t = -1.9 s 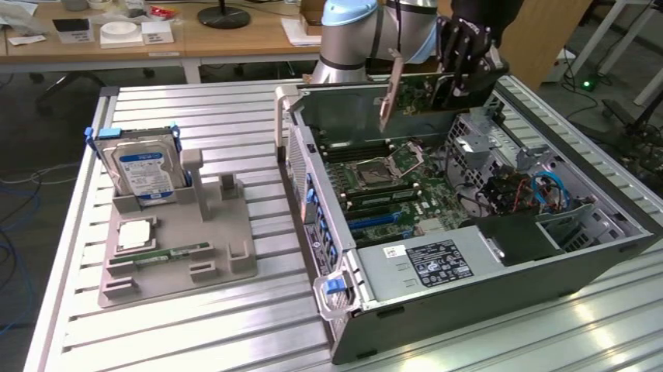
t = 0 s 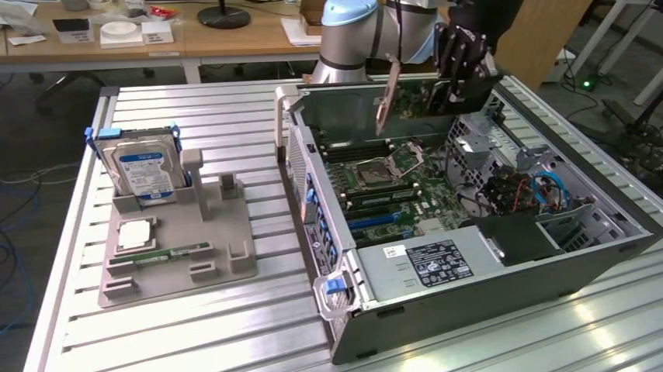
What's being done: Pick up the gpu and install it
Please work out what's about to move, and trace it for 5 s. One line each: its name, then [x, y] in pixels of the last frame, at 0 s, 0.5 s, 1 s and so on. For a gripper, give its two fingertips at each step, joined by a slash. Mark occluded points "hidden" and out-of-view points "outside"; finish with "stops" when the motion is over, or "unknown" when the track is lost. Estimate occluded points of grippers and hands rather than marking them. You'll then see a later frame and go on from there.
graphics card: [433, 97] [432, 100] [431, 103] [431, 105] [430, 108] [429, 110] [427, 111] [424, 114] [421, 117] [418, 121] [415, 125]
gripper: [440, 103]/[445, 111] [439, 106]/[444, 114] [437, 109]/[442, 117] [436, 112]/[441, 120] [436, 115]/[441, 123] [435, 116]/[441, 124] [434, 118]/[440, 126] [433, 118]/[438, 126] [428, 121]/[433, 129] [427, 124]/[432, 132] [421, 129]/[426, 137]

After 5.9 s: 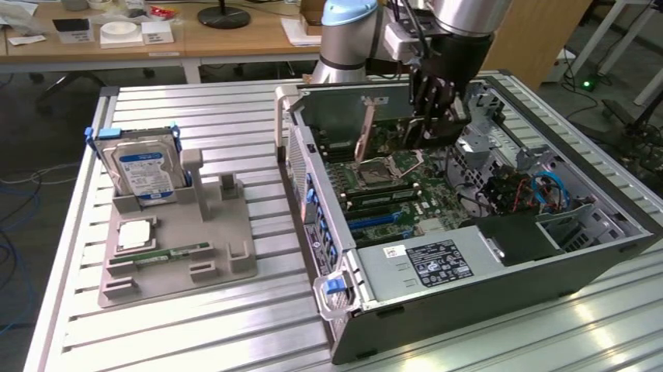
graphics card: [409, 133] [407, 140] [405, 146] [403, 153] [402, 159] [400, 163] [396, 169] [391, 175] [389, 179] [387, 184] [387, 188]
gripper: [416, 138]/[421, 146] [406, 143]/[411, 152] [407, 151]/[412, 159] [409, 158]/[414, 167] [410, 164]/[415, 173] [410, 168]/[415, 177] [404, 173]/[409, 182] [401, 178]/[406, 187] [398, 182]/[402, 191] [396, 186]/[401, 195] [395, 190]/[399, 199]

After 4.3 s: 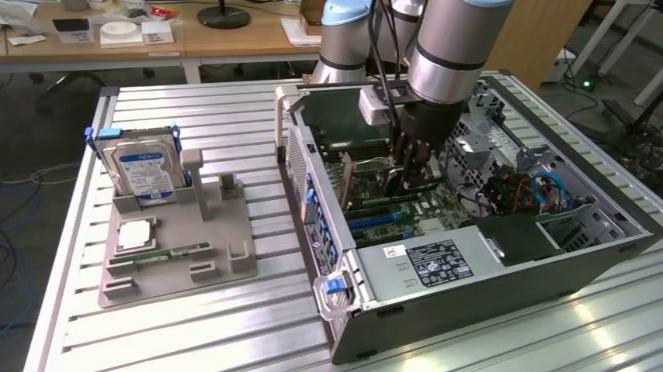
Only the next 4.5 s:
graphics card: [387, 182] [387, 186] [386, 191] [385, 194] [383, 195] [381, 197] [379, 200] [377, 202] stops
gripper: [397, 185]/[401, 194] [395, 189]/[400, 198] [394, 192]/[398, 201] [392, 196]/[397, 205] [390, 199]/[394, 209] [389, 200]/[393, 209] [387, 203]/[391, 212] [382, 205]/[386, 214] stops

